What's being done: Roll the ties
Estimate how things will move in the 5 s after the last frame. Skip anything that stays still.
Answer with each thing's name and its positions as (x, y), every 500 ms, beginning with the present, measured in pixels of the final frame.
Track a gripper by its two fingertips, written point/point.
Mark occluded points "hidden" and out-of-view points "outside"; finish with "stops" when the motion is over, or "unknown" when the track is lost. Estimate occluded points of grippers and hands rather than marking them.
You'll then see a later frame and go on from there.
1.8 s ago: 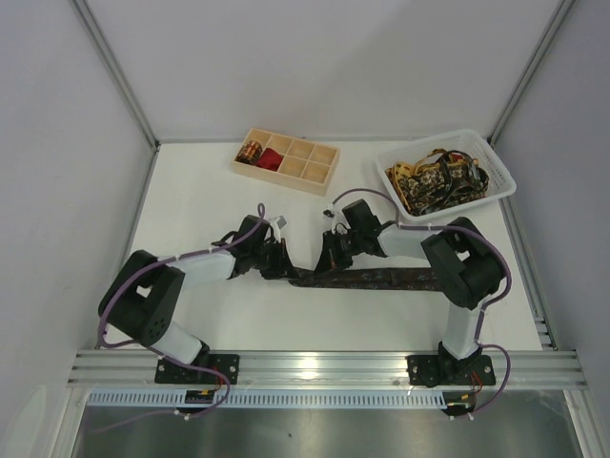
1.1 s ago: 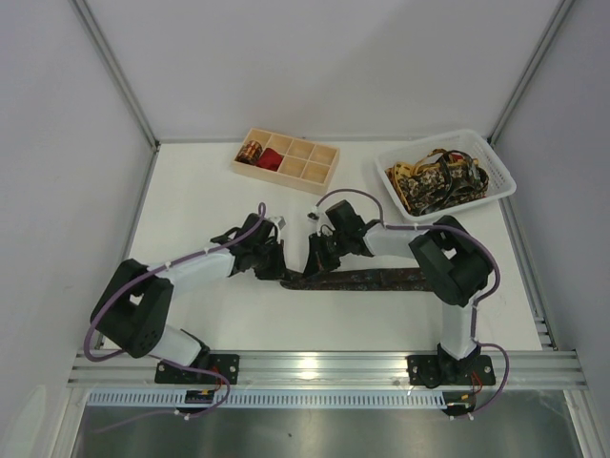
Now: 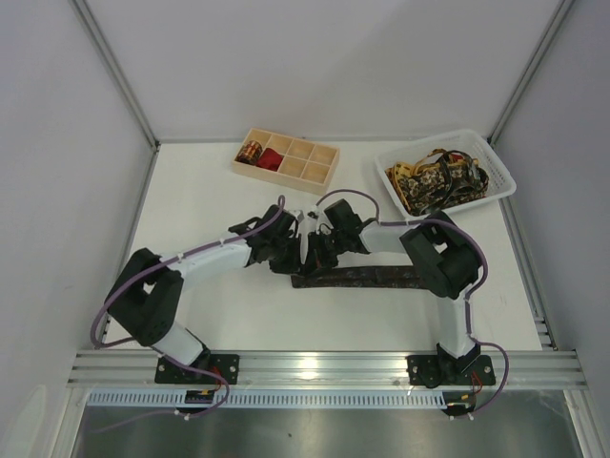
dark patterned tie: (369, 277) (375, 274) (383, 274) (383, 278) (382, 279) (381, 280) (384, 281) (389, 282) stops
robot's left gripper: (302, 274)/(302, 274) (308, 271)/(308, 271) (316, 269)/(317, 269) (321, 268)/(321, 268) (319, 269)/(319, 269) (317, 273)/(318, 273) (321, 274)/(324, 274) (324, 273)/(336, 277) (330, 272)/(347, 277) stops
robot's right gripper: (302, 275)/(302, 275) (309, 272)/(309, 272) (330, 274)/(330, 274) (325, 273)/(325, 273) (323, 274)/(323, 274) (319, 276)/(319, 276) (330, 271)/(330, 271) (337, 270)/(337, 270) (337, 251)/(337, 251) (334, 266)/(334, 266) (336, 269)/(336, 269)

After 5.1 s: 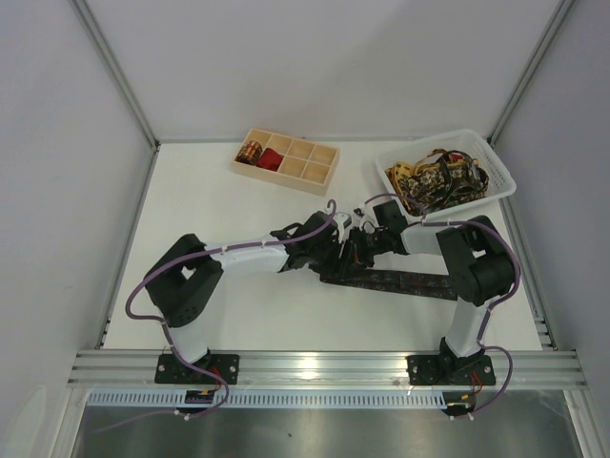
robot's left gripper: (332, 270)/(349, 277) (301, 266)/(318, 270) (313, 249)/(329, 268) (329, 252)/(338, 277) (336, 268)/(339, 292) (337, 271)/(338, 281) (337, 271)/(339, 281) (334, 266)/(337, 291) (308, 227)/(329, 243) (299, 280)/(317, 273) (313, 275)/(327, 269)

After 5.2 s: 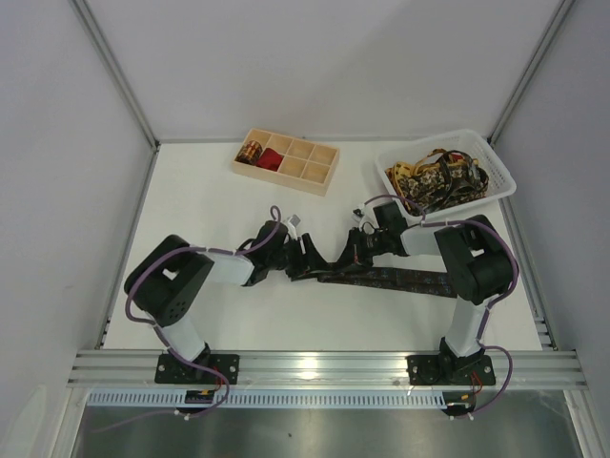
dark patterned tie: (392, 280) (393, 276) (392, 276) (386, 280) (381, 286) (383, 288) (389, 291) (396, 297) (388, 294) (374, 285) (372, 283)
robot's left gripper: (318, 274)/(331, 269) (327, 274)/(331, 272) (326, 273)/(330, 272) (314, 278)/(318, 277) (305, 281)/(309, 281) (309, 282)/(313, 282) (316, 287)/(320, 287) (324, 294)/(329, 295) (319, 291)/(324, 293) (299, 269)/(303, 271) (302, 273)/(306, 275)
robot's right gripper: (334, 270)/(334, 270) (334, 270)/(334, 270) (334, 269)/(334, 269) (331, 270)/(331, 270) (321, 275)/(321, 275) (320, 277)/(320, 277) (325, 283)/(325, 283) (331, 291)/(331, 291) (326, 289)/(326, 289) (305, 267)/(305, 267) (311, 273)/(311, 273)

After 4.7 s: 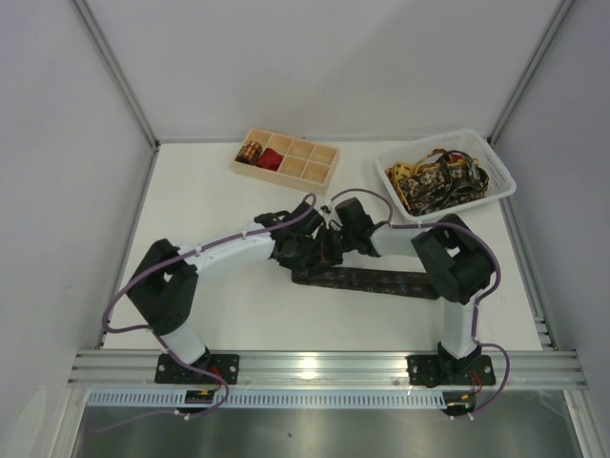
dark patterned tie: (370, 281) (374, 284) (376, 284) (380, 282) (388, 275) (392, 273) (394, 273) (394, 274) (394, 274) (394, 270) (394, 266)
robot's left gripper: (298, 269)/(302, 271) (303, 274)/(307, 276) (310, 277)/(313, 279) (318, 281)/(322, 283) (329, 278)/(333, 280) (333, 275)/(337, 277) (335, 273)/(339, 275) (336, 273)/(340, 275) (337, 273)/(341, 275) (337, 271)/(347, 275) (341, 272)/(354, 277)
robot's right gripper: (304, 268)/(304, 268) (312, 275)/(312, 275) (313, 279)/(313, 279) (318, 281)/(318, 281) (336, 275)/(336, 275) (346, 263)/(346, 263) (345, 266)/(345, 266) (347, 266)/(347, 266) (349, 267)/(349, 267) stops

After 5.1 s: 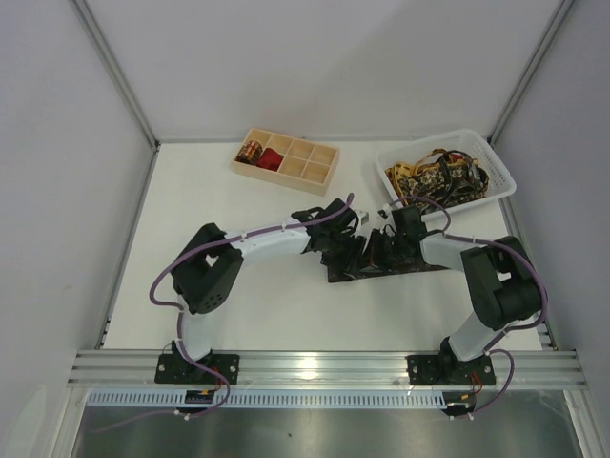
robot's left gripper: (343, 272)/(357, 277) (344, 271)/(359, 276) (344, 270)/(359, 275) (338, 266)/(359, 274) (325, 232)/(339, 260) (333, 242)/(336, 273) (337, 248)/(338, 276) (337, 259)/(338, 272) (330, 270)/(331, 280) stops
robot's right gripper: (354, 269)/(354, 269) (355, 260)/(355, 260) (351, 264)/(351, 264) (348, 263)/(348, 263) (345, 260)/(345, 260) (343, 259)/(343, 259) (343, 257)/(343, 257) (341, 259)/(341, 259) (335, 267)/(335, 267) (357, 238)/(357, 238) (367, 248)/(367, 248)

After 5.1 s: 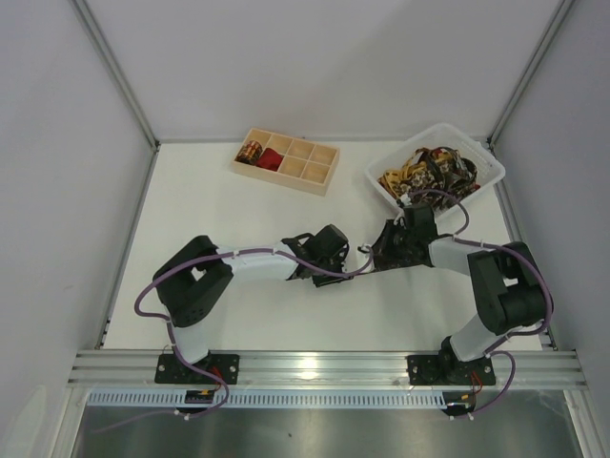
dark patterned tie: (385, 260) (386, 259) (387, 259) (387, 262) (388, 272) (389, 275) (388, 270) (388, 271) (387, 275) stops
robot's right gripper: (369, 253)/(369, 253) (380, 245)/(380, 245) (371, 235)/(372, 235) (365, 248)/(365, 248) (370, 262)/(370, 262) (371, 251)/(372, 251) (347, 253)/(352, 254) (339, 258)/(342, 259) stops

